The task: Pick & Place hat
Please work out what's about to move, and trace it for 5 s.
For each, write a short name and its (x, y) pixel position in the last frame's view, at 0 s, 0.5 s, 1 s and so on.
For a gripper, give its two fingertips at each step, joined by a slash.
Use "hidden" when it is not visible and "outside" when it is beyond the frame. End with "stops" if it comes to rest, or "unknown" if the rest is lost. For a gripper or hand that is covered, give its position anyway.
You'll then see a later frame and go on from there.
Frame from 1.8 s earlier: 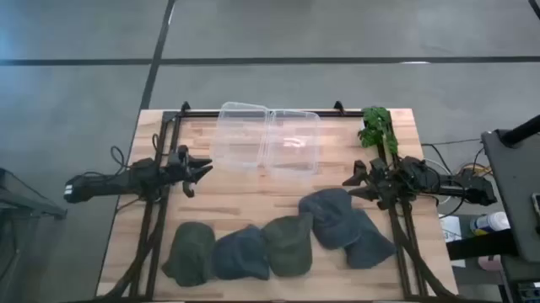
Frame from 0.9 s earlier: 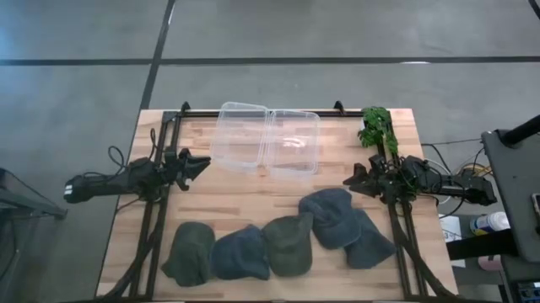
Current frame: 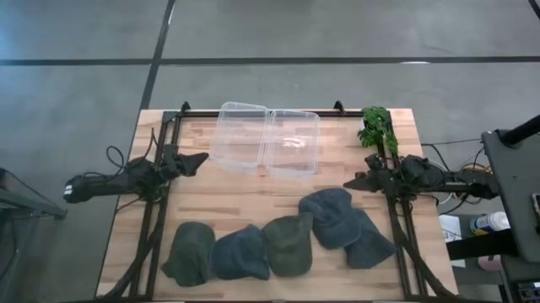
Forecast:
blue denim cap: (330, 217) (330, 217) (330, 217) (330, 217) (330, 217) (330, 217) (330, 217) (329, 214) (327, 209) (330, 199) (330, 184)
blue denim cap: (364, 239) (364, 239) (364, 239) (364, 239) (364, 239) (364, 239) (364, 239) (362, 237) (359, 236) (367, 258) (367, 259)
robot's left gripper: (210, 156)/(208, 155) (211, 159)/(211, 158) (213, 161)/(213, 160) (216, 165)/(217, 164) (217, 169)/(218, 167) (217, 169)/(218, 167) (217, 169)/(218, 166) (217, 169)/(218, 166) (217, 169)/(218, 166) (217, 169)/(218, 166) (218, 162)/(217, 160)
robot's right gripper: (347, 187)/(343, 187) (351, 214)/(354, 210) (360, 239)/(361, 230) (361, 260)/(358, 249) (355, 266)/(354, 256) (347, 256)/(347, 245) (345, 246)/(345, 231) (342, 237)/(340, 226) (336, 228)/(335, 224) (350, 197)/(350, 197) (360, 168)/(360, 168)

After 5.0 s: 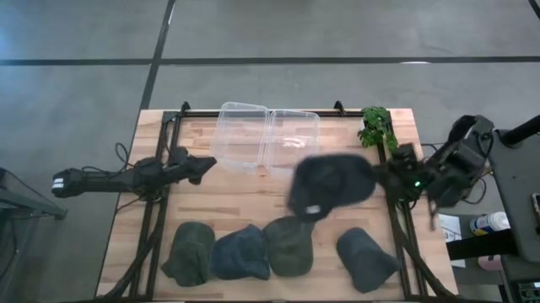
blue denim cap: (330, 184) (319, 176) (309, 167) (298, 158) (293, 156) (289, 155) (285, 159) (281, 167) (287, 152) (293, 139) (295, 138)
robot's left gripper: (218, 162)/(217, 160) (225, 160)/(224, 160) (256, 156)/(257, 162) (281, 154)/(283, 160) (286, 153)/(288, 159) (262, 161)/(263, 168) (278, 160)/(280, 167) (273, 161)/(275, 168) (264, 145)/(266, 153) (247, 139)/(250, 145) (243, 140)/(246, 146)
robot's right gripper: (360, 168)/(360, 168) (342, 141)/(342, 141) (335, 139)/(335, 139) (320, 150)/(320, 150) (304, 152)/(305, 152) (313, 139)/(313, 139) (296, 155)/(297, 155) (294, 160)/(294, 160) (303, 146)/(303, 146) (314, 131)/(314, 131) (317, 124)/(317, 124)

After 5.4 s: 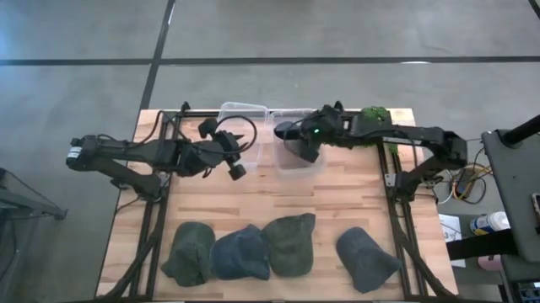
blue denim cap: (296, 137) (295, 145) (296, 158) stops
clear plastic container: (297, 141) (297, 145) (300, 155) stops
robot's left gripper: (244, 135)/(248, 141) (244, 128)/(248, 134) (253, 136)/(256, 142) (265, 166)/(266, 171) (265, 188)/(265, 194) (263, 197)/(263, 203) (262, 202)/(263, 208) stops
robot's right gripper: (305, 132)/(305, 131) (306, 145)/(306, 144) (312, 161)/(310, 156) (321, 174)/(318, 164) (346, 225)/(344, 216) (348, 239)/(344, 231) (350, 237)/(346, 230) (350, 240)/(345, 234) (354, 249)/(350, 244) (369, 258)/(366, 254) (369, 250)/(369, 250)

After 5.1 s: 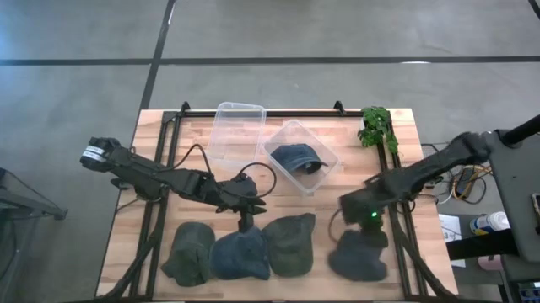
blue denim cap: (358, 255) (334, 206) (328, 183) (326, 188) (327, 202) (327, 217) (321, 231) (315, 246) (303, 231) (299, 234) (295, 237)
robot's left gripper: (266, 205)/(267, 210) (275, 188)/(276, 194) (268, 156)/(271, 164) (271, 166)/(273, 172) (287, 182)/(286, 188) (283, 186)/(282, 192) (279, 200)/(279, 206) (269, 203)/(270, 209) (268, 198)/(269, 204) (297, 217)/(298, 223) (300, 225)/(301, 231)
robot's right gripper: (367, 245)/(367, 245) (355, 205)/(355, 205) (354, 184)/(354, 184) (361, 206)/(361, 206) (338, 221)/(337, 219) (348, 240)/(348, 240) (355, 272)/(355, 272) (338, 273)/(338, 273) (329, 260)/(328, 260) (320, 247)/(320, 247) (311, 251)/(311, 251)

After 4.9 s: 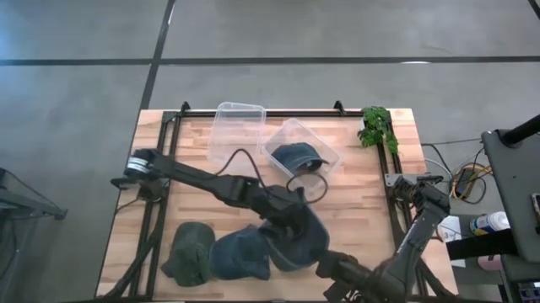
blue denim cap: (295, 237) (296, 233) (295, 232) (290, 234) (294, 227) (305, 212) (297, 183) (295, 154) (299, 148) stops
robot's left gripper: (303, 226)/(304, 232) (300, 227)/(301, 233) (285, 211)/(286, 217) (293, 205)/(294, 211) (277, 205)/(278, 212) (260, 176)/(263, 183) (252, 161)/(255, 168) (228, 138)/(233, 144) (232, 148)/(237, 154) (250, 148)/(254, 155) (272, 120)/(275, 125)
robot's right gripper: (311, 250)/(310, 250) (312, 250)/(312, 250) (311, 249)/(310, 249) (303, 250)/(303, 250) (308, 251)/(308, 251) (317, 244)/(317, 244) (304, 207)/(304, 206) (319, 156)/(319, 156) (316, 148)/(316, 148) (316, 154)/(316, 154) (322, 153)/(322, 153)

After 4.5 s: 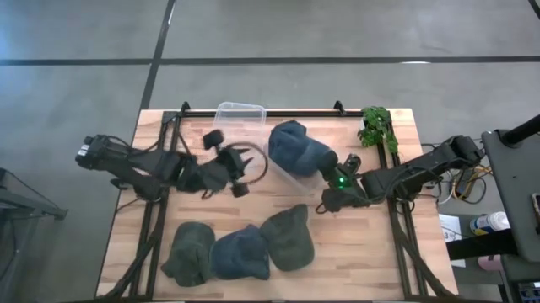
blue denim cap: (298, 149) (302, 150) (305, 152) (306, 153) (307, 153) (308, 155) (309, 158) (310, 161) (311, 165) (311, 169) (311, 173)
clear plastic container: (302, 157) (305, 157) (308, 157) (308, 157) (309, 157) (309, 158) (310, 161) (310, 163) (311, 166) (311, 170) (312, 173)
robot's left gripper: (250, 148)/(254, 155) (272, 120)/(275, 125) (304, 135)/(305, 141) (308, 142)/(309, 147) (307, 133)/(308, 139) (296, 122)/(298, 127) (297, 120)/(298, 125) (300, 129)/(300, 134) (297, 147)/(297, 151) (292, 125)/(294, 130) (268, 139)/(269, 144)
robot's right gripper: (316, 154)/(316, 154) (322, 153)/(322, 153) (320, 154)/(321, 154) (325, 156)/(332, 159) (336, 155)/(345, 150) (336, 160)/(337, 149) (343, 159)/(343, 147) (338, 168)/(337, 157) (324, 162)/(326, 150) (313, 176)/(315, 165) (328, 167)/(330, 155)

